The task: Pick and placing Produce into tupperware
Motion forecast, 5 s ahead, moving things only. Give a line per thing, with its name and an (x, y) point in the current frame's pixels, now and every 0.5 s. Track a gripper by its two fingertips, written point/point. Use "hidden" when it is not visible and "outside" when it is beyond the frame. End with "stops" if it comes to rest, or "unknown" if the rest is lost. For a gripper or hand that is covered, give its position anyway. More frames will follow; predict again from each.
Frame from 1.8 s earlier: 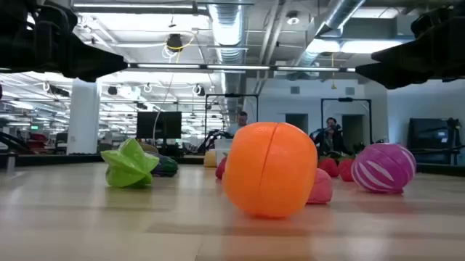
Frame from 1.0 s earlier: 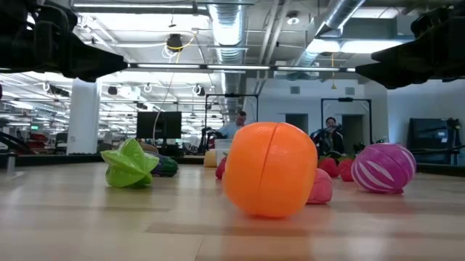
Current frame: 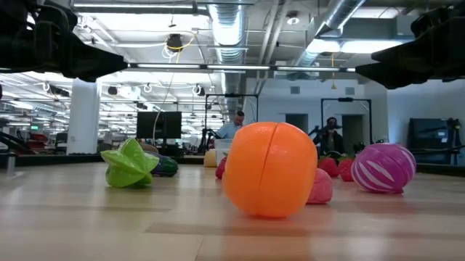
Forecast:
robot's left gripper: (127, 67)/(123, 62) (127, 67)/(122, 55) (128, 63)/(125, 44) (127, 77)/(128, 57) (127, 76)/(128, 60) (130, 77)/(130, 73) (152, 48)/(154, 41) (151, 52)/(154, 42) (140, 92)/(139, 84) (141, 124)/(140, 122) (148, 132)/(145, 130)
robot's right gripper: (372, 57)/(356, 71) (372, 57)/(356, 71) (370, 61)/(356, 69) (370, 60)/(356, 69) (368, 29)/(358, 74) (367, 32)/(359, 77) (363, 45)/(358, 87) (359, 50)/(357, 89) (360, 47)/(357, 88) stops

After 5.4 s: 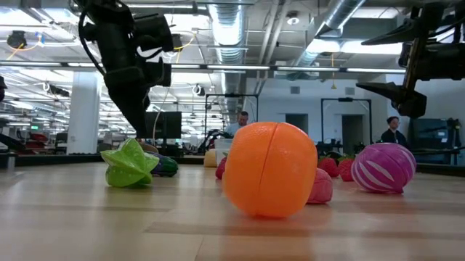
brown toy potato: (142, 155) (142, 155) (142, 155) (142, 155) (143, 155) (143, 155) (143, 155) (188, 117) (227, 98) (244, 115) (248, 128)
robot's left gripper: (145, 142)/(143, 138) (145, 149)/(143, 145) (145, 152)/(141, 148) (138, 169)/(135, 168) (141, 168)/(139, 167) (141, 168)/(139, 167) (145, 165)/(143, 163) (200, 119)/(200, 112) (235, 105)/(238, 98) (250, 124)/(255, 118) (248, 137)/(252, 134)

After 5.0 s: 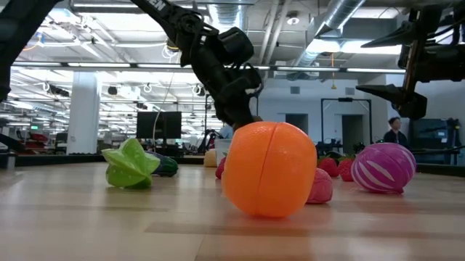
brown toy potato: (248, 128) (246, 129) (245, 130) hidden hidden (242, 128) (235, 136) hidden hidden hidden hidden
clear plastic tupperware: (253, 154) (253, 154) (253, 154) (247, 154) (233, 155) stops
robot's left gripper: (248, 137)/(252, 134) (246, 138)/(249, 136) (246, 137)/(248, 137) (245, 145)/(246, 146) (251, 138)/(253, 138) (243, 134)/(240, 133) (238, 146)/(234, 146) (241, 144)/(238, 144) (243, 143)/(240, 143) (229, 104)/(227, 92) (212, 58)/(210, 43)

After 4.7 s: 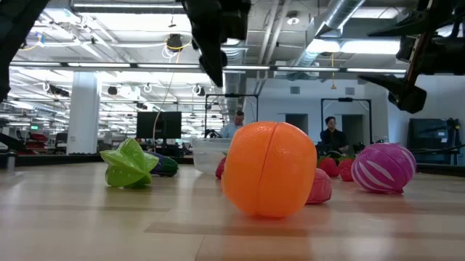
red toy strawberry: (327, 166) (327, 166) (327, 166) (327, 166) (327, 166) (327, 166) (327, 166) (327, 166) (326, 165) (321, 159) (313, 138)
robot's left gripper: (220, 83)/(217, 68) (206, 47)/(203, 31) (161, 63)/(164, 45) (138, 95)/(142, 74) (136, 99)/(140, 79) stops
robot's right gripper: (367, 35)/(358, 76) (366, 63)/(362, 97) (366, 81)/(364, 111) (352, 114)/(355, 125) (336, 141)/(340, 146) (327, 162)/(334, 163) (323, 165)/(332, 166) (322, 171)/(330, 173) (322, 170)/(327, 171) (314, 165)/(320, 168) (308, 137)/(314, 142)

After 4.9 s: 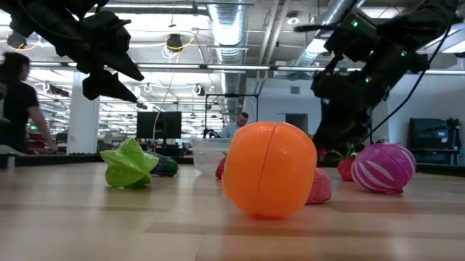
red toy strawberry: (316, 146) (303, 107) (275, 103) (254, 113) hidden hidden hidden hidden hidden hidden hidden
robot's left gripper: (137, 99)/(142, 80) (137, 99)/(142, 80) (138, 98)/(143, 79) (139, 97)/(144, 77) (140, 97)/(145, 78) (144, 93)/(148, 73) (154, 110)/(149, 99) (155, 136)/(144, 128) (155, 155)/(141, 151) (154, 169)/(144, 168) (152, 169)/(145, 169)
robot's right gripper: (310, 146)/(316, 150) (300, 106)/(304, 114) (277, 101)/(281, 111) (252, 116)/(257, 123) (260, 120)/(266, 129) (291, 97)/(293, 107) (323, 66)/(325, 77) (344, 58)/(349, 72) (352, 55)/(357, 70) stops

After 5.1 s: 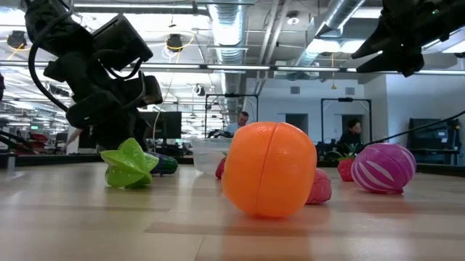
purple toy eggplant: (154, 163) (154, 163) (154, 163) (154, 163) (155, 162) (171, 147) (190, 126) (211, 106) (222, 104) (227, 113) (231, 120)
robot's left gripper: (152, 169)/(145, 169) (152, 170)/(145, 169) (158, 166)/(152, 165) (157, 166)/(151, 165) (153, 168)/(148, 168) (165, 159)/(162, 157) (190, 132)/(186, 129) (210, 113)/(208, 110) (224, 102)/(224, 100) (231, 122)/(230, 121) (227, 125)/(226, 124)

